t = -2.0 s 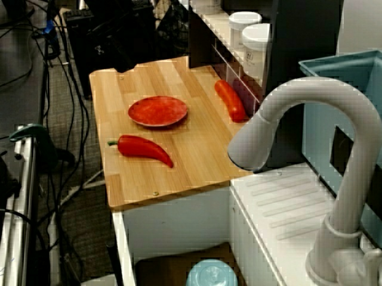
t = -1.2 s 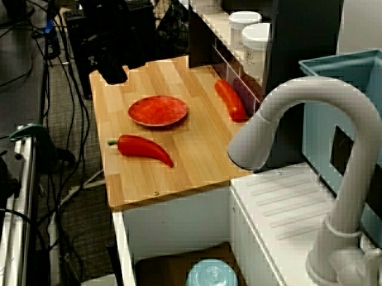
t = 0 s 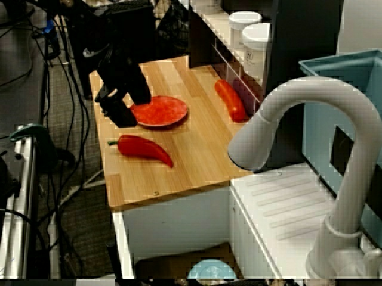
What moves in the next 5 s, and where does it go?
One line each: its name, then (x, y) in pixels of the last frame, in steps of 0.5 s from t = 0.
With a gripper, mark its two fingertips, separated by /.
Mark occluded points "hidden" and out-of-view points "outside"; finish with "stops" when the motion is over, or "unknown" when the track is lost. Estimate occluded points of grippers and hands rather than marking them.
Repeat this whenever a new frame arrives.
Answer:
red chili pepper: (142, 148) (142, 148) (143, 148) (144, 147) (144, 147) (142, 145) (138, 142) (130, 137) (127, 138) stops
black robot gripper: (129, 125)/(144, 102) (123, 138)/(138, 115) (133, 147)/(145, 124) (137, 149)/(149, 125) (138, 151)/(150, 127) (137, 148)/(147, 130) (133, 145)/(141, 130) (126, 126)/(135, 111) (126, 108)/(135, 92) (124, 120)/(136, 100) (127, 139)/(138, 117)

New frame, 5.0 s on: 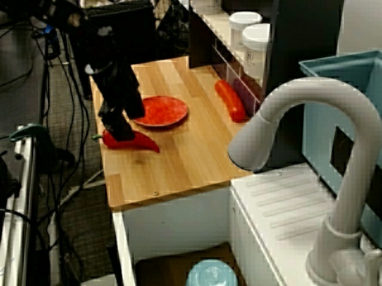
red chili pepper: (127, 138) (126, 138) (123, 132) (126, 105) (133, 64) (137, 45) (136, 42) (140, 49) (150, 66) (158, 85) (156, 101)
black robot gripper: (127, 139)/(138, 117) (122, 148)/(131, 125) (117, 141)/(125, 123) (119, 113)/(127, 97) (127, 71)/(135, 57) (131, 52)/(138, 39) (130, 49)/(138, 36) (134, 55)/(142, 42) (144, 73)/(152, 59) (152, 93)/(161, 78) (150, 109)/(160, 93)

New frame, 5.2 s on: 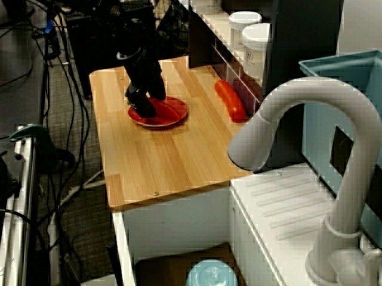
red chili pepper: (155, 108) (155, 108) (155, 108) (154, 109) (151, 100) (148, 81) (149, 69) (153, 74) (152, 86) (156, 98) (158, 104)
black robot gripper: (149, 116)/(160, 98) (147, 111)/(160, 94) (149, 115)/(161, 97) (150, 119)/(160, 102) (146, 107)/(156, 92) (142, 89)/(155, 77) (142, 79)/(160, 70) (145, 83)/(167, 76) (144, 94)/(166, 87) (149, 105)/(170, 98) (147, 113)/(172, 103)

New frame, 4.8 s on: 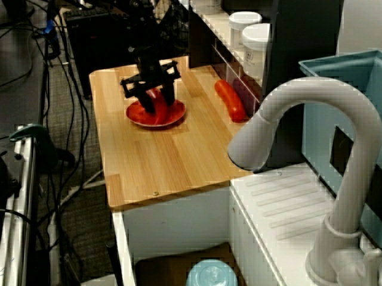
black robot gripper: (150, 112)/(170, 104) (142, 111)/(169, 102) (133, 100)/(157, 89) (125, 80)/(138, 66) (125, 80)/(124, 64) (141, 82)/(120, 71) (165, 96)/(138, 87) (171, 111)/(143, 101) (169, 114)/(142, 104) (170, 116)/(143, 107) (167, 115)/(146, 108)

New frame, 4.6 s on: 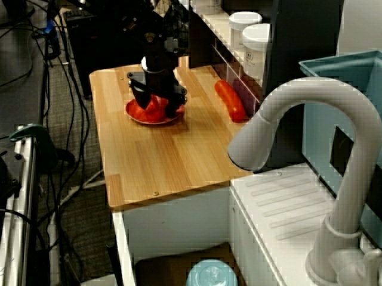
red chili pepper: (156, 100) (156, 99) (152, 96) (144, 87) (148, 70) (159, 61) (159, 61) (160, 76) (163, 102) (165, 128) (167, 144)
black robot gripper: (170, 116)/(144, 108) (166, 115)/(146, 108) (159, 110)/(143, 103) (148, 98)/(133, 90) (147, 85)/(134, 76) (149, 77)/(143, 66) (143, 78)/(147, 64) (141, 90)/(149, 73) (143, 113)/(152, 96) (145, 136)/(155, 120) (146, 151)/(157, 134)

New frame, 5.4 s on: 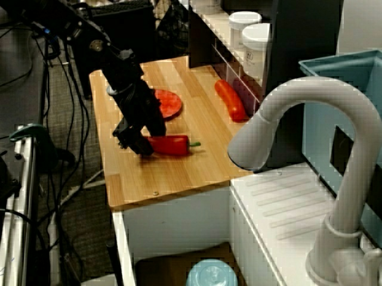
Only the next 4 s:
black robot gripper: (147, 154)/(159, 135) (139, 125)/(156, 105) (140, 97)/(156, 79) (152, 107)/(172, 90) (151, 116)/(174, 101) (146, 129)/(171, 115) (146, 131)/(171, 117) (148, 130)/(172, 116) (150, 129)/(173, 115)

